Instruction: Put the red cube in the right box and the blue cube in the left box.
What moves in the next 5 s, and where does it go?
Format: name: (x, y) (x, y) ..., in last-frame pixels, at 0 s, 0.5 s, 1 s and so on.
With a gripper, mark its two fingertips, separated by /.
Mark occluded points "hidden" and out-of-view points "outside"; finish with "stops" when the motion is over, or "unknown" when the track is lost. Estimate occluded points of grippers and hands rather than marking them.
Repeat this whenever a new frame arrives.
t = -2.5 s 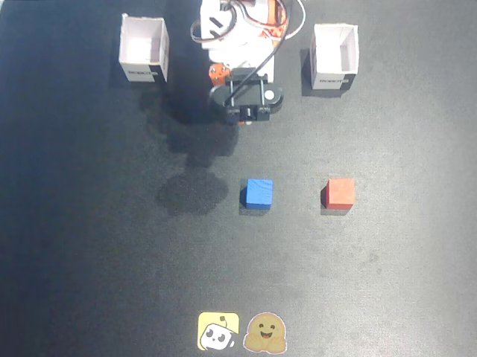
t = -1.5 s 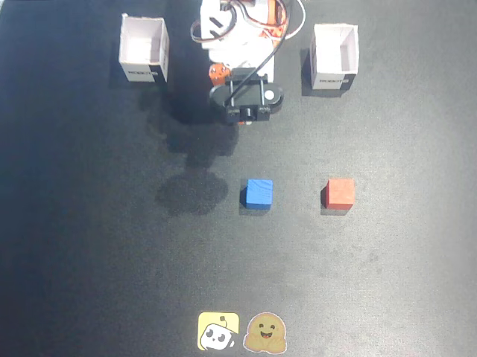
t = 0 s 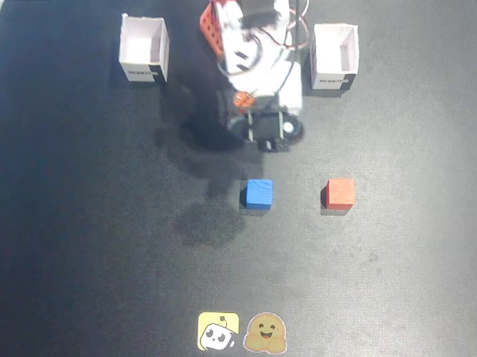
red cube: (340, 193) (340, 193) (340, 193) (340, 193) (339, 193) (339, 193) (320, 187) (275, 169) (230, 152) (176, 111) (140, 72)
gripper: (275, 144)/(275, 144) (300, 169)/(295, 169) (325, 184)/(307, 184) (345, 199)/(315, 200) (363, 197)/(330, 198) (359, 197)/(327, 198) (357, 198)/(335, 198) (332, 193)/(309, 194) (248, 170)/(226, 163) (182, 134)/(165, 120) (141, 72)/(130, 53)

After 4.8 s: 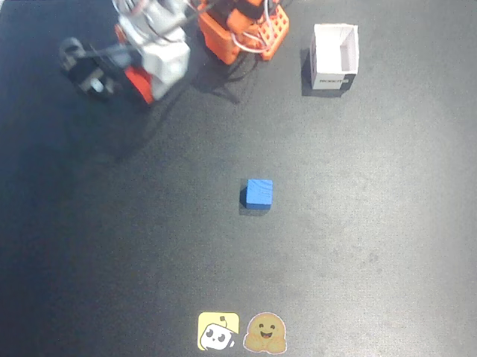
red cube: (142, 82) (137, 57) (131, 33) (139, 44) hidden (142, 48) stops
gripper: (152, 92)/(138, 75) (133, 52)/(126, 31) (136, 45)/(130, 24) (133, 45)/(130, 35) (145, 78)/(145, 78) (195, 98)/(195, 98) (239, 112)/(239, 112) (260, 117)/(260, 117) (264, 162)/(262, 162) (269, 188)/(243, 188) (275, 202)/(246, 202)

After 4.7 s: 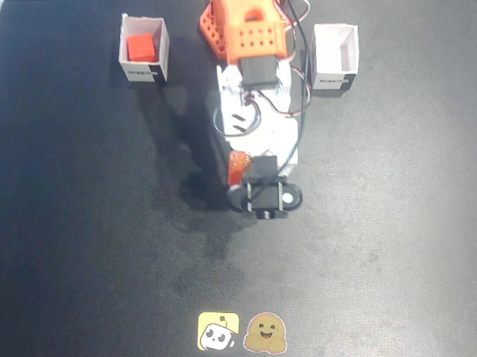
blue cube: hidden (259, 194) (258, 194) (265, 185) (284, 162) (303, 139) (322, 106) (335, 73) (339, 51) (339, 41) (330, 48)
gripper: (272, 194)/(243, 194) (274, 203)/(246, 203) (273, 204)/(244, 203) (271, 198)/(250, 197) (281, 184)/(261, 183) (311, 147)/(290, 150) (334, 107)/(314, 115) (340, 67)/(323, 79) (345, 40)/(331, 54) (343, 34)/(330, 49) (350, 33)/(336, 48)

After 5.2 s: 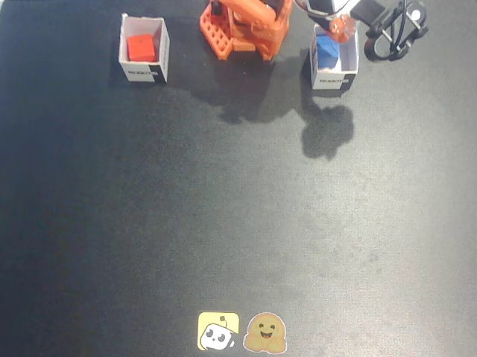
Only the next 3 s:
gripper: (346, 36)/(345, 37) (372, 46)/(372, 46) (356, 104)/(356, 104) (277, 136)/(277, 136) (254, 121)/(254, 121) stops

